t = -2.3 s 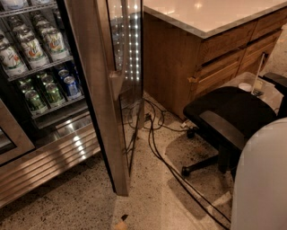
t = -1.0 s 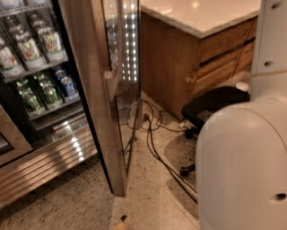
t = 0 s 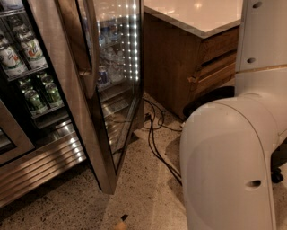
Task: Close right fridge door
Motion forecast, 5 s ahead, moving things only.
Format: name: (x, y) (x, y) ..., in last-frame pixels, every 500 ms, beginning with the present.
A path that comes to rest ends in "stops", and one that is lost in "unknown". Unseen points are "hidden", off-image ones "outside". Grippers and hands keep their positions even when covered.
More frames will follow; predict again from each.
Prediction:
glass fridge door with steel frame: (96, 73) (93, 72) (86, 71) (79, 71) (75, 72) (71, 72) (68, 70) (103, 68) (104, 68) stops

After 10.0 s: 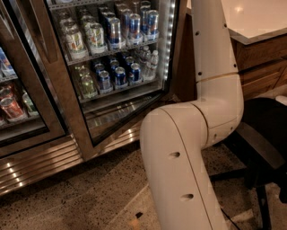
glass fridge door with steel frame: (100, 66) (99, 66) (99, 66) (112, 65) (151, 61) (151, 61) stops

